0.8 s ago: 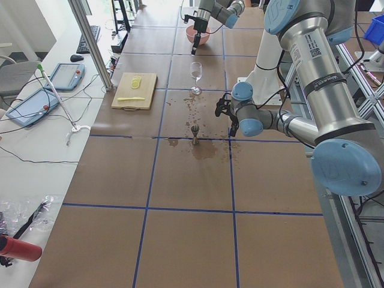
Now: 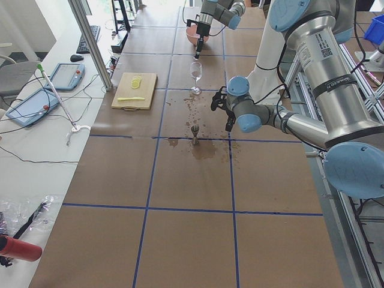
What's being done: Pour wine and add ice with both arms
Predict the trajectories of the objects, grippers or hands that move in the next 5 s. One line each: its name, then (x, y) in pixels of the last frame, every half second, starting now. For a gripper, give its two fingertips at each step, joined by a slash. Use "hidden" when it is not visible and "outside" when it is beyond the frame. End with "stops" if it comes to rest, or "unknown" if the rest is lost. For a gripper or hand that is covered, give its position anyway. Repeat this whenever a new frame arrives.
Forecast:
robot's left gripper: (229, 130)/(235, 115) (226, 128)/(233, 113) (217, 123)/(224, 109) (199, 117)/(207, 104) (161, 111)/(172, 100) (143, 125)/(156, 113) (139, 145)/(150, 131) (158, 172)/(166, 155) (166, 188)/(173, 169) (172, 201)/(178, 181) (170, 207)/(175, 186)
robot's right gripper: (196, 60)/(196, 60) (197, 61)/(196, 60) (197, 60)/(196, 59) (196, 52)/(195, 51) (190, 40)/(191, 38) (185, 31)/(186, 25) (180, 23)/(179, 15) (182, 12)/(180, 6) (184, 10)/(183, 4) (185, 6)/(186, 0) (187, 4)/outside

